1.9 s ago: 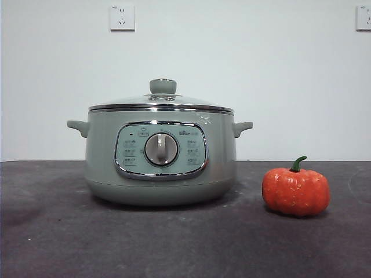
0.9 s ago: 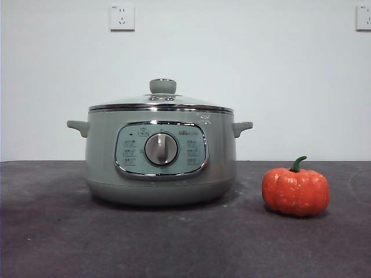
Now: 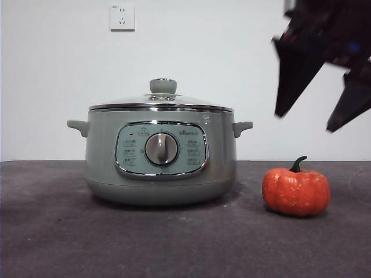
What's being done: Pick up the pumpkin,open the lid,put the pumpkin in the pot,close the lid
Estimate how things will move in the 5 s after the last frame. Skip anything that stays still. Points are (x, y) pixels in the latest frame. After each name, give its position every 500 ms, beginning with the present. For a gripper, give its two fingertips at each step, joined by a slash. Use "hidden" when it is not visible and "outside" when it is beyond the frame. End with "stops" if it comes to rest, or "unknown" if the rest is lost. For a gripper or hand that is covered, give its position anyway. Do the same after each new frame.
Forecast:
orange toy pumpkin: (296, 190) (298, 190) (301, 149) (324, 57) (339, 13) (340, 12) (340, 12) (333, 13) (301, 22) (215, 58) hidden
glass pot lid with green knob: (161, 100) (161, 100) (161, 100) (161, 100) (161, 100) (161, 100) (162, 100) (154, 86) (121, 25) hidden hidden
left gripper: outside outside outside (107, 30)/(140, 1) (142, 71)/(175, 56) (150, 91)/(185, 80) (153, 91)/(177, 87) (154, 90)/(176, 87) outside outside outside
right gripper: (279, 116)/(329, 131) (274, 173)/(325, 174) (275, 152)/(326, 148) (296, 55)/(346, 56) (314, 7)/(363, 11) (315, 5)/(364, 9) (315, 5)/(364, 9) (308, 7)/(357, 12) (274, 15)/(324, 26) (192, 53)/(236, 63) (146, 122)/(189, 127)

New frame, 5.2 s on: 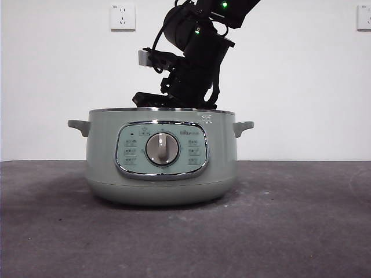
glass pot lid with green knob: hidden hidden (114, 2) (153, 37) (160, 73) (162, 89) (163, 98) stops
left gripper: outside outside outside (143, 16)/(171, 13) (152, 54)/(177, 53) (155, 73)/(178, 72) (155, 87)/(177, 86) (153, 91)/(177, 88) (146, 86)/(176, 77) (121, 40)/(153, 30) outside
right gripper: (145, 149)/(189, 152) (166, 55)/(210, 60) outside outside outside outside outside outside outside outside outside

